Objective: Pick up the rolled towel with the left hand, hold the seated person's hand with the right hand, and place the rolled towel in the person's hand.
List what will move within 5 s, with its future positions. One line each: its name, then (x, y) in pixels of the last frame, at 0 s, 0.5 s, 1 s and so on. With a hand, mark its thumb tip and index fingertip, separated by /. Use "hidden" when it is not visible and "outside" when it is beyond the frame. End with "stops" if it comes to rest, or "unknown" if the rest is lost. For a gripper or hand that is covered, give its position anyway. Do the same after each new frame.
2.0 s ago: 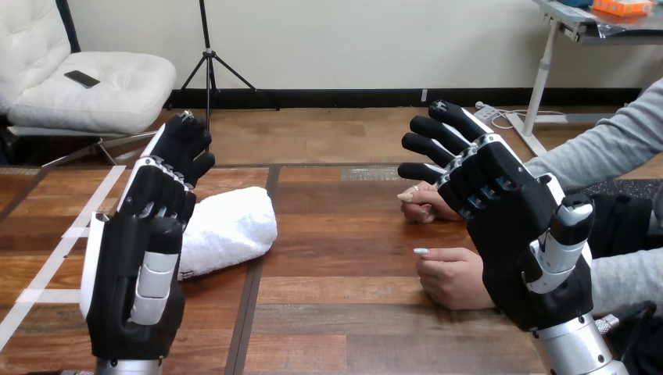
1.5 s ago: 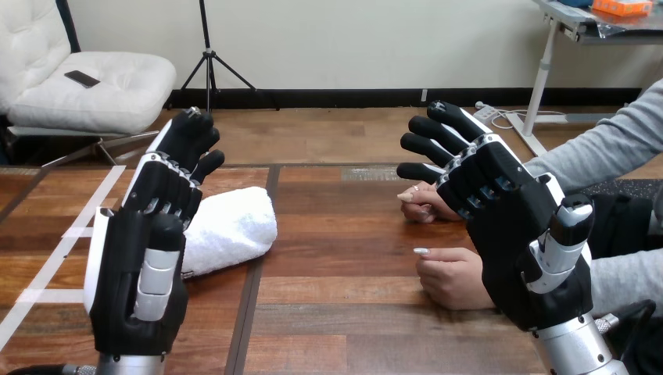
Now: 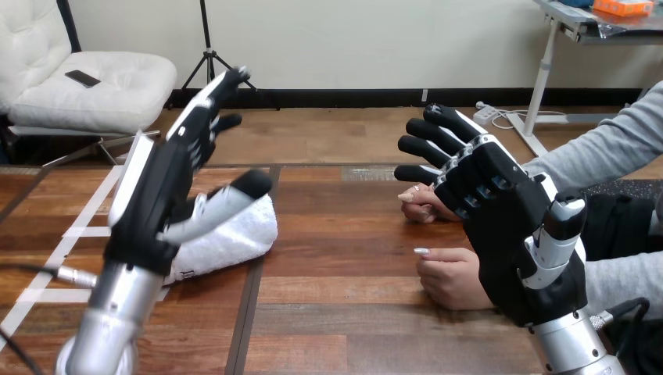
left robot hand: (266, 178)/(246, 71) (281, 156)/(251, 57) (293, 150)/(256, 61) (301, 159)/(265, 85) (307, 166)/(270, 101) (301, 174)/(259, 113) (292, 184)/(249, 126) (285, 200)/(245, 140) (282, 213)/(244, 152) (280, 223)/(242, 163) (278, 232)/(243, 171)
right robot hand: (570, 200)/(428, 109) (565, 198)/(423, 108) (562, 196)/(421, 107) (562, 195)/(420, 106) (564, 195)/(421, 106) (560, 196)/(417, 109) (563, 194)/(416, 105) stops

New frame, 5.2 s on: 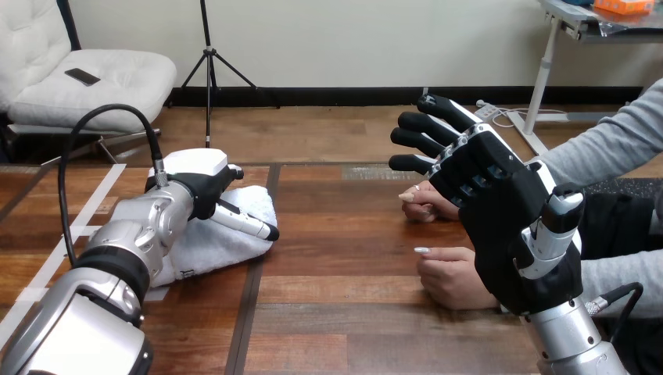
rolled white towel: (203, 237) (203, 237) (203, 237) (203, 237) (202, 237) (198, 237) (194, 238) (187, 240) (177, 246) stops
left robot hand: (278, 236)/(243, 174) (276, 242)/(245, 175) (273, 251)/(246, 176) (271, 258)/(248, 176) (275, 260)/(254, 177) (272, 263)/(256, 182) (264, 267)/(253, 189) (254, 271)/(250, 197) (248, 275)/(245, 203) (247, 275)/(244, 202) (252, 269)/(244, 197)
right robot hand: (569, 192)/(420, 101) (571, 189)/(423, 100) (573, 187)/(425, 99) (578, 186)/(425, 96) (587, 183)/(428, 88) (592, 182)/(430, 83) (594, 181)/(431, 82) (597, 180)/(432, 80) stops

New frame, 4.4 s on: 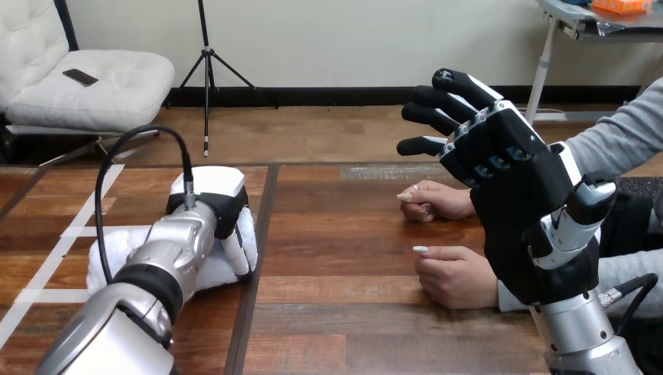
rolled white towel: (174, 252) (178, 249) (183, 247) (190, 243) (201, 237) (211, 240) (217, 248) (219, 257) (220, 272) (224, 282) (225, 256)
left robot hand: (247, 277)/(243, 203) (251, 270)/(244, 198) (255, 264)/(245, 193) (262, 254)/(247, 185) (271, 239)/(252, 177) (278, 233)/(257, 178) (282, 238)/(259, 185) (285, 246)/(258, 191) (286, 254)/(255, 198) (290, 255)/(251, 201) (291, 230)/(241, 174)
right robot hand: (602, 179)/(435, 76) (601, 179)/(435, 76) (600, 179)/(434, 76) (600, 179)/(434, 77) (595, 180)/(433, 80) (576, 184)/(429, 97) (545, 196)/(420, 125) (513, 211)/(408, 156) (487, 235)/(399, 191) (466, 249)/(401, 209) (467, 229)/(412, 190)

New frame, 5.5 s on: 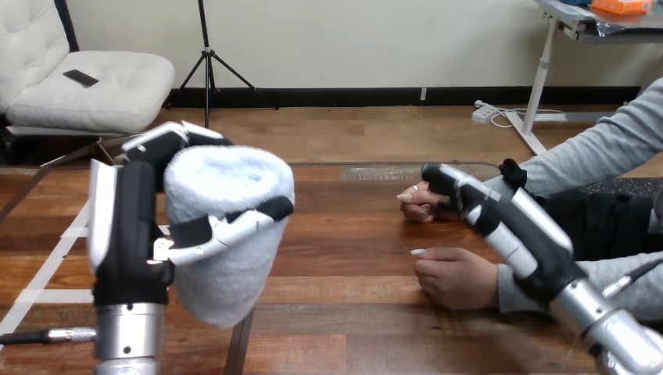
rolled white towel: (227, 231) (215, 214) (220, 214) (220, 214) (216, 213) (213, 212) (213, 212) (212, 211) (209, 210) stops
left robot hand: (291, 205)/(232, 146) (282, 190)/(220, 127) (287, 192)/(225, 127) (287, 190)/(224, 127) (282, 187)/(218, 125) (280, 185)/(215, 124) (279, 185)/(214, 123) (279, 185)/(214, 122) (276, 186)/(209, 120) stops
right robot hand: (468, 210)/(424, 171) (489, 174)/(442, 133) (498, 161)/(455, 120) (496, 171)/(462, 137) (480, 195)/(463, 167) (467, 225)/(461, 191) (466, 252)/(464, 204) (464, 278)/(467, 216) (476, 299)/(474, 229) (488, 315)/(480, 240) (495, 323)/(484, 248)

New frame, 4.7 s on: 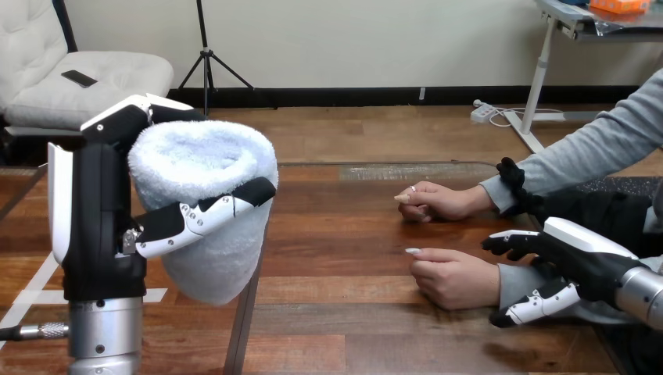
right robot hand: (491, 319)/(482, 244) (498, 326)/(485, 250) (506, 330)/(489, 252) (509, 326)/(493, 252) (508, 321)/(498, 251) (505, 317)/(502, 252) (503, 314)/(504, 253) (502, 311)/(504, 255) (501, 308)/(504, 255) (498, 301)/(504, 250) (495, 294)/(503, 242)
human hand on the right: (405, 251)/(412, 269) (403, 252)/(409, 270) (401, 255)/(408, 272) (396, 260)/(404, 274) (392, 264)/(401, 277) (388, 267)/(399, 279) (387, 269)/(398, 281) (388, 270)/(399, 282) (388, 268)/(398, 281) (388, 256)/(396, 271) (390, 239)/(394, 258)

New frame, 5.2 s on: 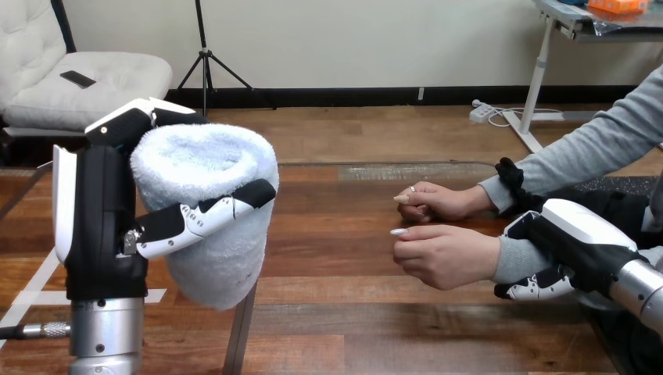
rolled white towel: (207, 212) (208, 213) (213, 211) (224, 199) (237, 196) (250, 192) (262, 190) (275, 191) (287, 193) (301, 195) (315, 197)
left robot hand: (273, 189)/(208, 122) (274, 188)/(209, 122) (277, 185)/(213, 120) (285, 174)/(224, 112) (294, 168)/(237, 110) (303, 161)/(250, 108) (313, 156)/(262, 107) (325, 156)/(274, 109) (336, 156)/(286, 110) (349, 157)/(300, 112) (363, 159)/(316, 113)
right robot hand: (494, 291)/(503, 239) (492, 289)/(502, 238) (489, 286)/(500, 234) (485, 278)/(497, 226) (480, 272)/(494, 221) (476, 266)/(492, 216) (471, 260)/(489, 212) (465, 256)/(485, 208) (459, 252)/(481, 204) (453, 250)/(477, 203) (448, 249)/(472, 202)
human hand on the right: (391, 232)/(394, 254) (388, 231)/(390, 251) (386, 229)/(383, 247) (384, 221)/(374, 236) (382, 209)/(368, 227) (380, 198)/(362, 219) (377, 189)/(357, 212) (373, 184)/(354, 208) (368, 180)/(350, 204) stops

